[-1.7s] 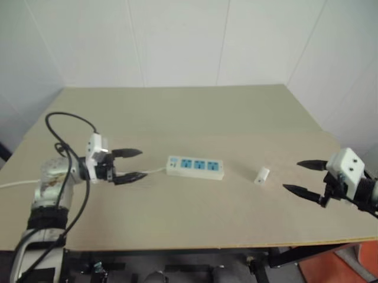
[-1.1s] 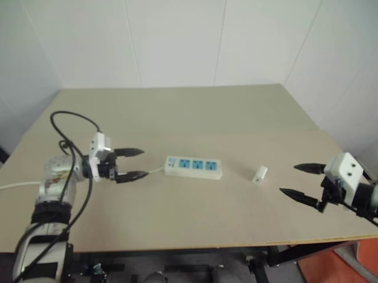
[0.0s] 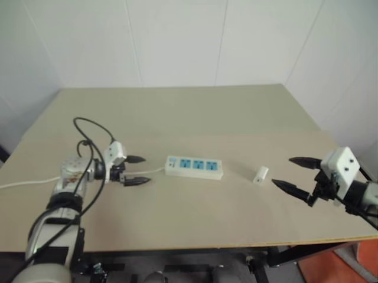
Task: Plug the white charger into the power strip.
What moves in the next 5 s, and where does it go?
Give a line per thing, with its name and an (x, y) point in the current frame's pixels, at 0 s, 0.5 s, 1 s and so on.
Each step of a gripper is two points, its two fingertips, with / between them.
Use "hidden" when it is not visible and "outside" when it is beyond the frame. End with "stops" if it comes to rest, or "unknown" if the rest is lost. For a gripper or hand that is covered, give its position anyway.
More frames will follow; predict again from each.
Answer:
white power strip with blue sockets: (194, 167) (194, 167) (194, 166) (198, 171) (199, 183) (197, 189) (197, 189) (197, 189) (197, 189) (197, 190) (199, 194)
left gripper: (146, 160)/(151, 179) (153, 164)/(157, 176) (160, 168)/(163, 173) (165, 176)/(169, 179) (167, 188)/(172, 195) (168, 186)/(173, 200) (171, 174)/(176, 196) (174, 174)/(180, 197) (176, 180)/(183, 203) (176, 183)/(183, 204) (177, 185)/(182, 206)
right gripper: (288, 159)/(272, 180) (284, 160)/(266, 178) (279, 160)/(259, 177) (273, 164)/(253, 180) (270, 164)/(251, 179) (269, 164)/(250, 180) (268, 167)/(248, 183) (270, 170)/(250, 186) (271, 169)/(251, 184) (275, 167)/(255, 186) (266, 163)/(267, 187)

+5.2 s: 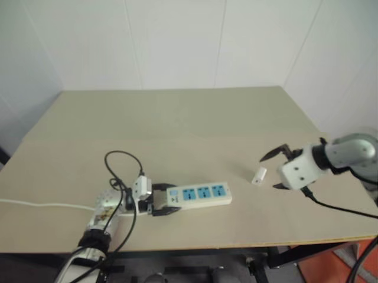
white charger: (260, 175) (260, 175) (260, 175) (258, 176) (256, 175) (238, 164) (216, 161) (191, 171) (186, 176) (185, 180) (185, 183)
right gripper: (259, 161)/(272, 186) (248, 172)/(270, 184) (247, 176)/(267, 184) (248, 178)/(264, 183) (248, 177)/(261, 181) (236, 158)/(238, 164) (216, 149)/(211, 157) (188, 159)/(186, 170) (182, 165)/(182, 175) (180, 170)/(180, 180) (180, 173)/(180, 183)

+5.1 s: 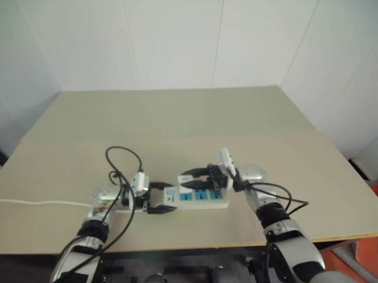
left gripper: (174, 186)/(177, 208) (174, 186)/(177, 208) (175, 186)/(177, 208) (176, 187)/(178, 209) (176, 187)/(178, 209) (176, 187)/(178, 209) (175, 188)/(177, 210) (172, 190)/(175, 211) (172, 190)/(177, 212) (177, 189)/(179, 212) (149, 189)/(145, 218)
right gripper: (180, 174)/(180, 184) (181, 173)/(180, 183) (181, 174)/(180, 184) (182, 174)/(181, 184) (182, 177)/(181, 187) (182, 179)/(181, 189) (181, 181)/(180, 191) (178, 181)/(177, 192) (179, 182)/(178, 206) (181, 182)/(180, 207) (233, 176)/(236, 203)

